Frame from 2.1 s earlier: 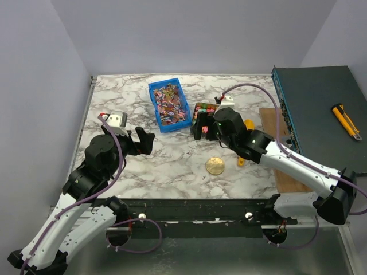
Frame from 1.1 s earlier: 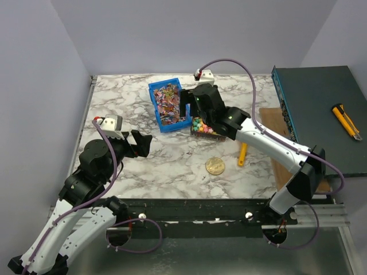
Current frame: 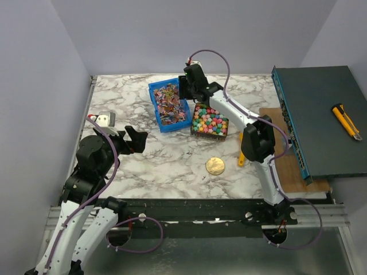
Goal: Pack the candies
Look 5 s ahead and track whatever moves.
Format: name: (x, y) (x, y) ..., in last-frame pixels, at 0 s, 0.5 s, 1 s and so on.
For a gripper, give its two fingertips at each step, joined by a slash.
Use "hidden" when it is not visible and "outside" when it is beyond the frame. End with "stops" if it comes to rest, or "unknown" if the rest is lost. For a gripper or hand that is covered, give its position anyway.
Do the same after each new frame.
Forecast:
blue bin of wrapped candies: (170, 105) (169, 107) (169, 112) (168, 116) (167, 119) stops
robot's right gripper: (180, 95)/(190, 94) (182, 100)/(185, 100) (184, 103)/(184, 103) (183, 112)/(184, 112) (177, 117)/(182, 117) (187, 113)/(193, 113) (191, 120)/(197, 120) (190, 118)/(195, 119) (192, 122)/(194, 122) (193, 124)/(193, 124) (192, 130)/(193, 130)

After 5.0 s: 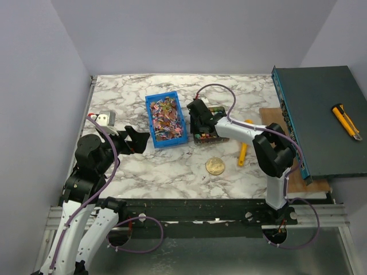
clear round jar: hidden hidden hidden (119, 144) (119, 144) (119, 144) (120, 144) (121, 143) (126, 136) (144, 143) (161, 153)
robot's left gripper: (129, 131)/(149, 133) (128, 131)/(147, 131) (120, 133)/(140, 129) (108, 136)/(124, 127) (101, 140)/(113, 131) (104, 145)/(113, 139) (109, 148)/(114, 144) (112, 146)/(112, 146) (117, 140)/(117, 140) (133, 146)/(133, 146) (158, 157)/(158, 157)
robot's right gripper: (192, 130)/(192, 130) (192, 122)/(196, 122) (198, 125)/(202, 125) (199, 140)/(203, 139) (200, 145)/(203, 144) (200, 147)/(203, 146) (200, 147)/(203, 146) (201, 148)/(204, 148) (203, 149)/(206, 148) (206, 151)/(209, 151) (212, 143)/(216, 142)

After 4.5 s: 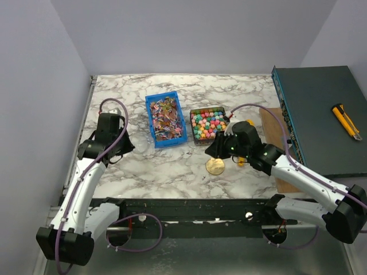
clear round jar: (143, 142) (160, 152) (178, 162) (191, 170) (193, 174) stops
robot's left gripper: (132, 146)/(132, 146) (157, 157)/(157, 157) (170, 164)/(170, 164) (180, 171)/(180, 171) (183, 171)/(185, 172) (181, 165)/(191, 168) (174, 156)/(189, 161) (164, 152)/(181, 158) (157, 155)/(175, 163) (155, 157)/(173, 165) (154, 157)/(172, 165)
robot's right gripper: (206, 151)/(209, 151) (212, 143)/(216, 143) (217, 140)/(222, 140) (221, 145)/(226, 145) (223, 148)/(229, 148) (222, 148)/(233, 148) (219, 145)/(231, 147) (222, 147)/(234, 150) (228, 146)/(242, 150) (237, 145)/(250, 149) (236, 147)/(246, 151)

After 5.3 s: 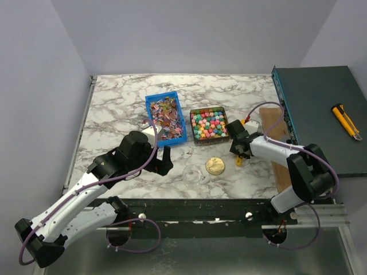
yellow plastic scoop: (243, 141) (242, 139) (241, 131) (220, 127) (204, 145) (192, 158) (189, 163) (187, 164) (190, 166) stops
robot's left gripper: (155, 157)/(172, 165) (154, 157)/(172, 165) (153, 156)/(171, 164) (150, 150)/(168, 156) (155, 145)/(170, 150) (160, 148)/(173, 152) (165, 152)/(173, 154) (170, 154)/(170, 154) (172, 156)/(172, 156) (174, 157)/(174, 157) (174, 159)/(174, 159)
robot's right gripper: (237, 150)/(244, 152) (238, 149)/(242, 150) (238, 141)/(242, 142) (220, 141)/(223, 140) (203, 161)/(206, 158) (200, 168)/(202, 164) (198, 170)/(199, 165) (198, 171)/(199, 166) (195, 172)/(198, 160) (195, 174)/(199, 162) (193, 173)/(195, 164)

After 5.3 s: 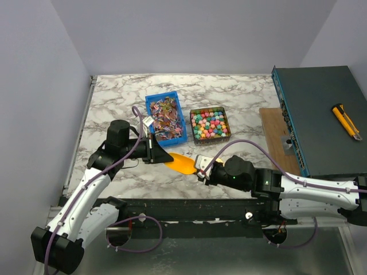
blue bin of wrapped candies: (166, 119) (166, 119) (166, 119) (166, 119) (166, 119) (166, 119) (166, 119) (166, 119) (165, 123) (165, 129) (168, 129)
yellow plastic scoop: (192, 167) (191, 168) (190, 165) (191, 160) (195, 157) (200, 159) (203, 161) (203, 163) (200, 164) (198, 159) (198, 154)
robot's left gripper: (173, 159)/(174, 159) (172, 159)/(175, 159) (166, 158)/(175, 158) (150, 143)/(166, 142) (143, 128)/(160, 123) (146, 121)/(158, 115) (146, 118)/(153, 114) (151, 120)/(152, 119) (152, 123)/(152, 123) (153, 132)/(154, 131) (157, 132)/(158, 131)
robot's right gripper: (193, 171)/(194, 166) (192, 171)/(193, 166) (194, 169)/(195, 164) (195, 162)/(197, 158) (199, 161)/(202, 157) (201, 163)/(205, 159) (203, 165)/(207, 162) (203, 167)/(207, 163) (202, 169)/(205, 165) (199, 162)/(202, 158) (197, 160)/(200, 157)

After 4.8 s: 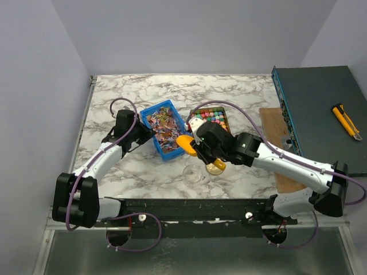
blue bin of wrapped candies: (166, 130) (170, 128) (171, 129) (173, 130) stops
yellow plastic scoop: (199, 152) (197, 158) (194, 152) (192, 151) (191, 151) (191, 152) (187, 149) (185, 148) (182, 146) (182, 145) (184, 142)
robot's left gripper: (155, 133)/(155, 132) (160, 131)/(160, 130) (160, 131)/(161, 131) (161, 133)/(162, 132) (161, 133)/(162, 132) (161, 133)/(162, 132) (162, 133)/(162, 132) (162, 133)/(162, 132) (162, 133)/(162, 132) (161, 133)/(163, 132) (162, 140)/(168, 136)
robot's right gripper: (199, 156)/(202, 152) (197, 161)/(200, 157) (195, 157)/(198, 154) (191, 154)/(194, 151) (194, 156)/(197, 153) (194, 157)/(197, 154) (189, 153)/(192, 151) (184, 150)/(187, 147) (180, 147)/(183, 145) (179, 145)/(182, 144) (184, 141)/(187, 139)

